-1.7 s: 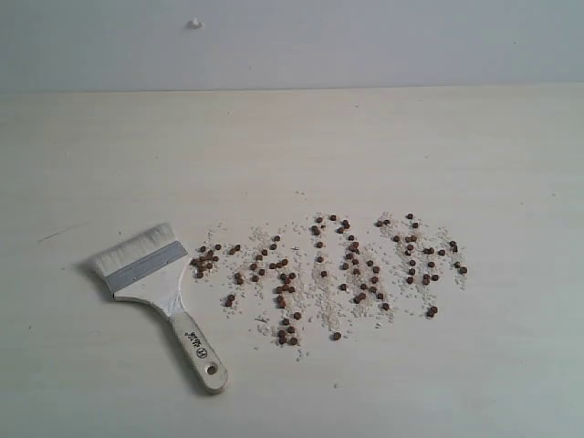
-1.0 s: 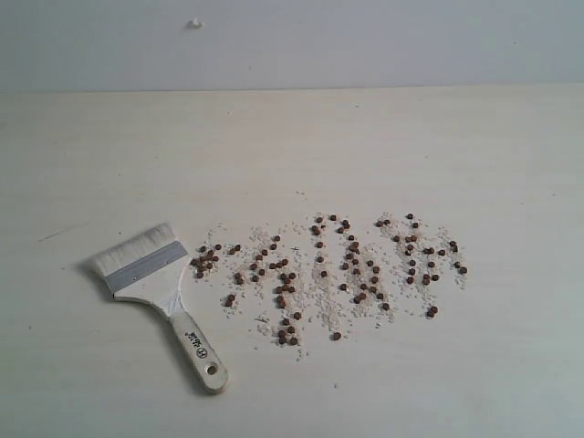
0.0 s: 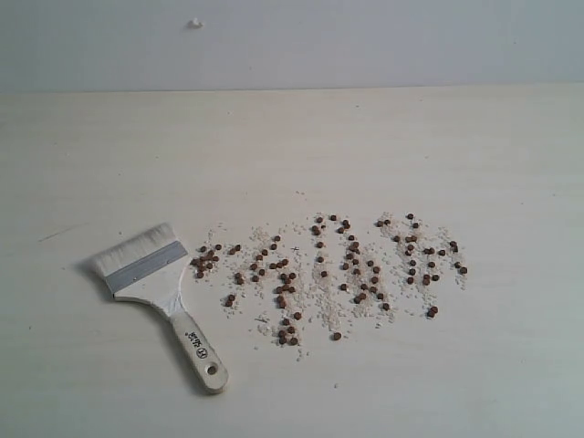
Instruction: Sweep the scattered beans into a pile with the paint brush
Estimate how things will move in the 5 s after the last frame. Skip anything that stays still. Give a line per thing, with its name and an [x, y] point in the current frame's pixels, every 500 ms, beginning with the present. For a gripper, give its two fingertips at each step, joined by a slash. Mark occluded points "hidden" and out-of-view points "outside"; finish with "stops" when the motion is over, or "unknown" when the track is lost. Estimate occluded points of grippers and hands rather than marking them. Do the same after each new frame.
robot's right gripper: outside outside outside outside outside [327, 183]/[327, 183] [193, 166]/[194, 166] [221, 235]/[236, 225] [201, 260]/[222, 242] [237, 318]/[264, 282] [145, 313]/[188, 280]

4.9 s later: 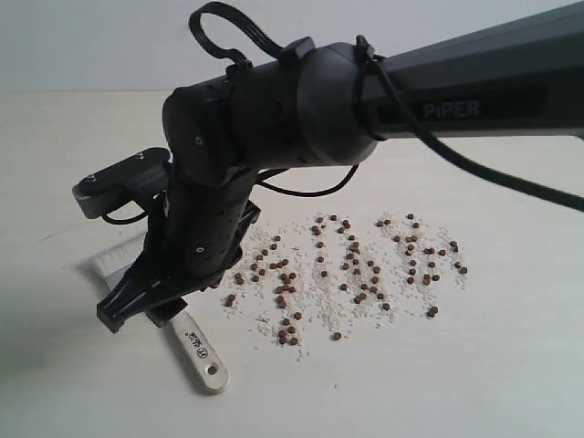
robot's right gripper: [154, 319]/[196, 285] [139, 317]/[182, 286] [154, 327]/[195, 297] [162, 326]/[201, 296] [157, 329]/[198, 297] [158, 326]/[194, 299] [146, 325]/[184, 300] [160, 322]/[197, 296] [164, 324]/[199, 297] [166, 321]/[204, 289] [162, 317]/[199, 286]

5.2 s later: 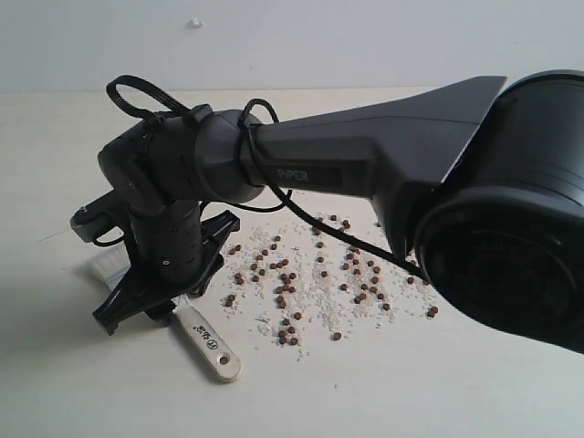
white paint brush: [163, 291] [163, 290] [158, 284] [159, 267] [133, 245] [192, 228] [342, 224] [371, 196] [375, 193] [349, 200] [341, 195]
robot's left gripper: outside outside outside outside outside outside outside outside outside [76, 115]/[76, 115] [177, 195]/[178, 205]
robot's right gripper: [162, 318]/[196, 290] [168, 316]/[192, 296] [165, 304]/[189, 283] [170, 285]/[193, 263] [143, 255]/[172, 233] [192, 243]/[219, 215] [340, 245]/[364, 219] [359, 216]/[385, 195] [372, 208]/[397, 188] [359, 229]/[383, 211] [334, 217]/[357, 203]

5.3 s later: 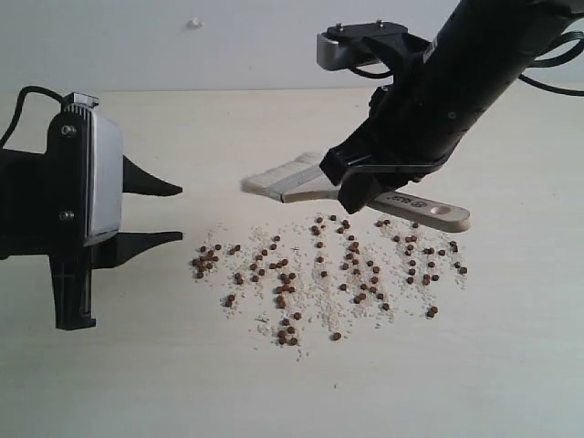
white paint brush: [345, 190] [303, 190] [293, 195] [293, 197] [292, 197] [292, 195] [293, 192] [293, 189] [262, 184] [207, 190] [202, 201]
robot's left gripper: [181, 189]/[182, 237] [189, 153]/[190, 215] [225, 156]/[224, 214] [252, 160]/[251, 214] [257, 182]/[257, 200] [257, 183]/[257, 201] [260, 183]/[261, 199] [258, 186]/[263, 200] [232, 225]/[237, 237] [200, 236]/[203, 248] [198, 243]/[200, 256]
robot's right gripper: [340, 204]/[364, 194] [290, 205]/[313, 201] [290, 212]/[312, 208] [290, 213]/[312, 209] [289, 208]/[312, 205] [288, 208]/[314, 205] [288, 163]/[328, 156] [422, 11]/[450, 4] outside [500, 116]/[500, 116] [399, 153]/[399, 153]

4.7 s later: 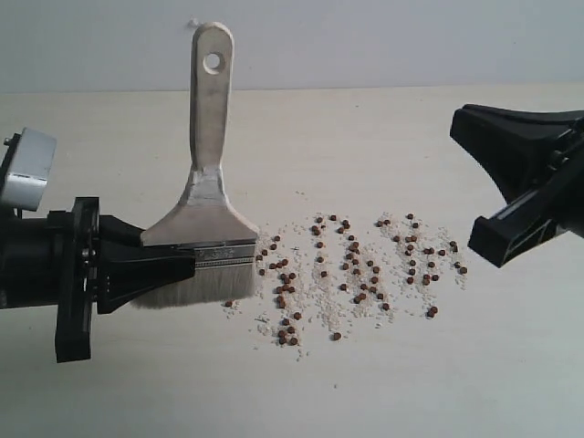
white paint brush: [203, 203] [202, 201] [203, 196] [215, 188] [235, 214] [233, 227] [233, 227] [234, 227] [234, 228] [235, 219] [237, 192]
robot's left gripper: [198, 252]/[201, 265] [198, 243]/[200, 256] [198, 247]/[201, 260] [210, 221]/[210, 234] [226, 247]/[226, 256] [223, 261]/[221, 271] [223, 258]/[222, 268] [225, 252]/[224, 263] [225, 253]/[224, 264] [225, 256]/[223, 267] [228, 220]/[227, 231]
robot's right gripper: [451, 119]/[451, 119] [365, 170]/[365, 170] [319, 165]/[320, 164] [394, 140]/[394, 140] [390, 145]/[391, 145] [423, 105]/[423, 105] [353, 160]/[353, 160] [376, 121]/[381, 117] [355, 143]/[381, 132] [294, 175]/[316, 145] [267, 133]/[290, 102]

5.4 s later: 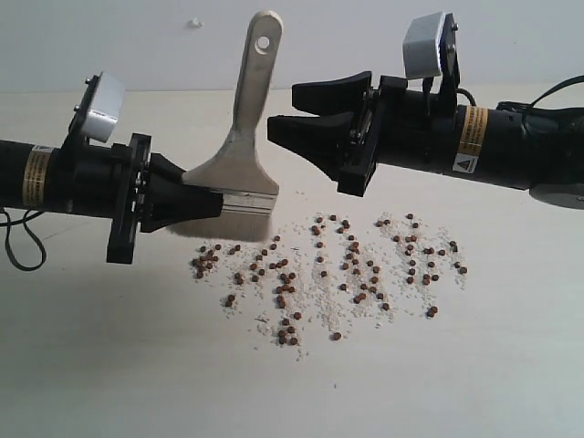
white paint brush: [235, 159] [240, 155] [245, 151] [254, 148] [262, 147] [266, 151] [270, 151] [271, 147] [271, 145] [271, 141] [271, 139]
robot's left gripper: [227, 196]/[228, 207] [226, 205]/[226, 216] [230, 191]/[231, 202] [257, 175]/[259, 186] [257, 184]/[258, 195] [257, 187]/[258, 198] [257, 187]/[258, 198] [257, 180]/[259, 191] [257, 184]/[258, 195] [257, 185]/[258, 196] [257, 167]/[259, 177]
robot's right gripper: [266, 128]/[289, 97] [222, 109]/[245, 73] [218, 93]/[244, 60] [220, 79]/[247, 50] [207, 54]/[231, 29] [268, 65]/[285, 42] [260, 71]/[277, 51] [252, 30]/[272, 15] outside outside outside

